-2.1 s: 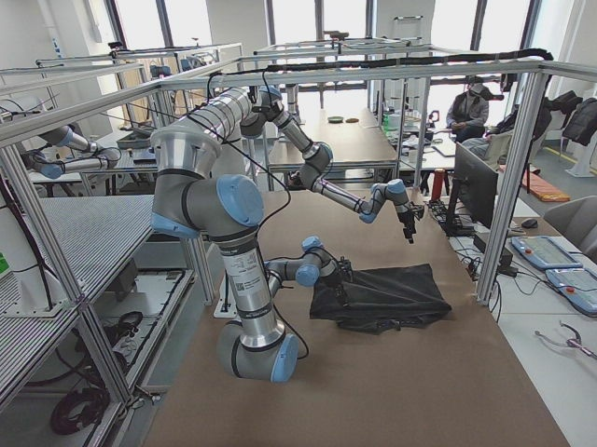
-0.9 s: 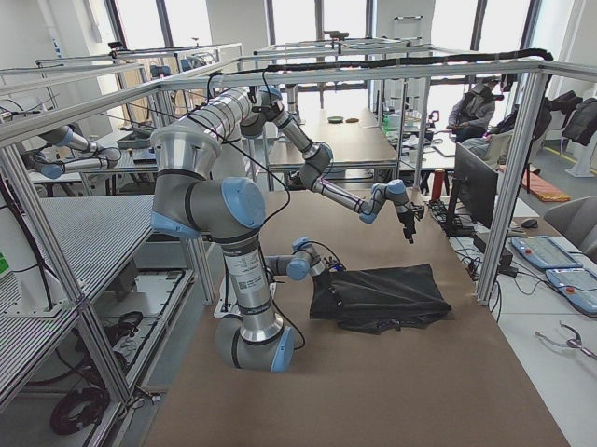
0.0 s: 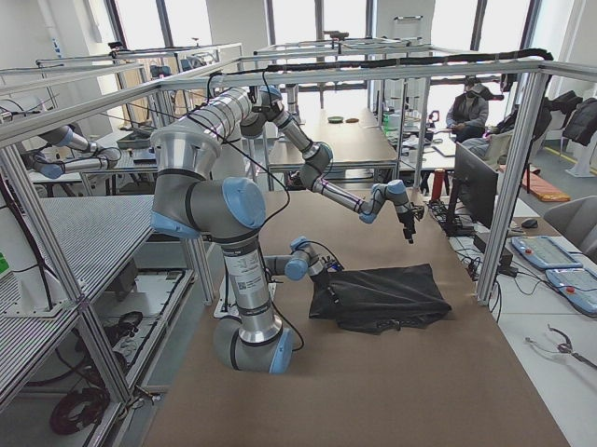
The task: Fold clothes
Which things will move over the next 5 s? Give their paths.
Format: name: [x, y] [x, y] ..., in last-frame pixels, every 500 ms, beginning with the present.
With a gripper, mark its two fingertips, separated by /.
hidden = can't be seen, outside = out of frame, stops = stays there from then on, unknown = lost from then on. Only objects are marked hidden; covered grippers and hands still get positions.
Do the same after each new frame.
black garment: [379, 298] [377, 300] [377, 300] [377, 300] [380, 301] [385, 303] [390, 305] stops
left gripper: [337, 305]/[339, 301] [335, 313]/[337, 309] [350, 312]/[352, 308] [365, 311]/[367, 308] [379, 314]/[380, 310] [391, 318]/[393, 314] [403, 322]/[405, 319] [393, 325]/[395, 320] [379, 326]/[381, 322] [365, 328]/[367, 323] [360, 329]/[362, 324]
right gripper: [410, 244]/[413, 242] [409, 244]/[412, 242] [409, 244]/[412, 242] [409, 244]/[412, 242] [409, 244]/[412, 242] [409, 244]/[412, 242] [409, 244]/[412, 242] [396, 246]/[399, 244] [380, 249]/[382, 247] [363, 252]/[366, 249] [325, 272]/[328, 268]

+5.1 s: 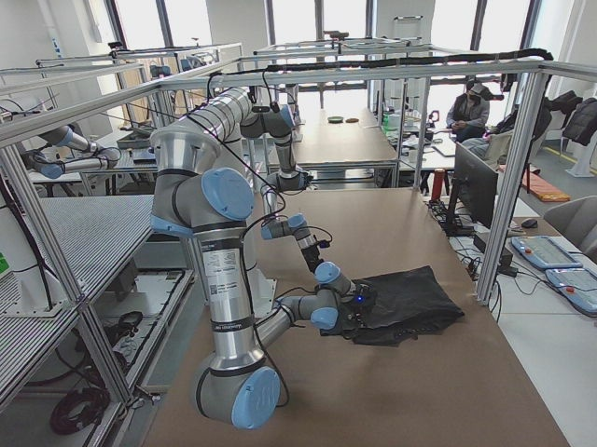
black garment: [391, 305] [391, 305] [391, 305] [390, 305] [385, 303] [377, 301] stops
left gripper: [359, 330]/[361, 324] [358, 329]/[360, 324] [357, 329]/[359, 324] [358, 328]/[360, 325] [349, 327]/[351, 324] [333, 326]/[335, 323] [327, 330]/[330, 327] stops

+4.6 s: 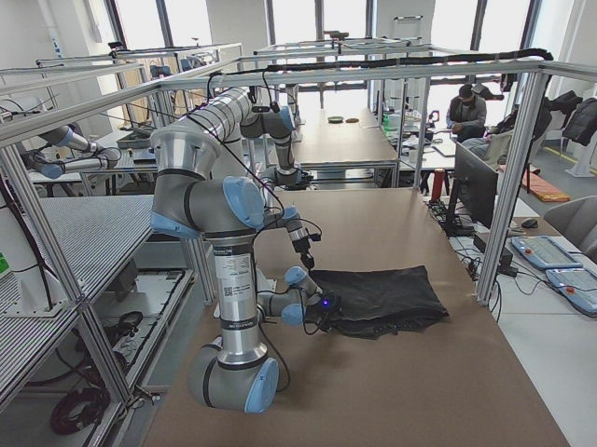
black garment: [375, 301] [375, 301] [375, 301] [365, 300] [353, 300] [356, 301] [365, 302] [374, 303] [379, 307] stops
left gripper: [326, 332]/[329, 327] [323, 328]/[326, 325] [320, 325]/[322, 322] [312, 311]/[314, 309] [304, 296]/[306, 295] [322, 295]/[324, 293] [350, 298]/[351, 296] [377, 301]/[379, 299] [391, 316]/[394, 312] [386, 319]/[389, 315] [374, 316]/[377, 312]
right gripper: [311, 270]/[312, 268] [311, 270]/[312, 268] [311, 270]/[312, 268] [306, 261]/[308, 259] [301, 251]/[303, 249] [321, 249]/[322, 247] [349, 250]/[351, 248] [378, 251]/[380, 249] [395, 262]/[398, 259] stops

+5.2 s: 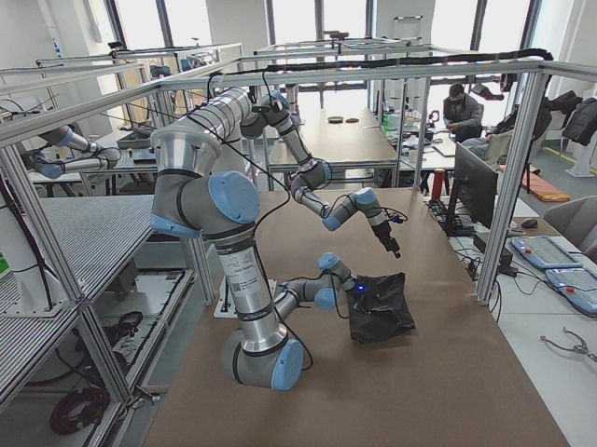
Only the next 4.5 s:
left gripper: [368, 315]/[371, 311] [372, 312]/[374, 309] [375, 310]/[377, 307] [383, 310]/[385, 307] [410, 326]/[412, 323] [428, 350]/[431, 347] [436, 381]/[439, 378] [443, 412]/[448, 408] [453, 438]/[460, 435] [461, 445]/[469, 445]
right gripper: [397, 258]/[400, 255] [397, 258]/[400, 256] [397, 259]/[399, 256] [396, 259]/[399, 256] [394, 257]/[397, 254] [389, 249]/[393, 246] [381, 235]/[385, 233] [374, 221]/[377, 219] [364, 199]/[367, 196] [357, 180]/[360, 177]

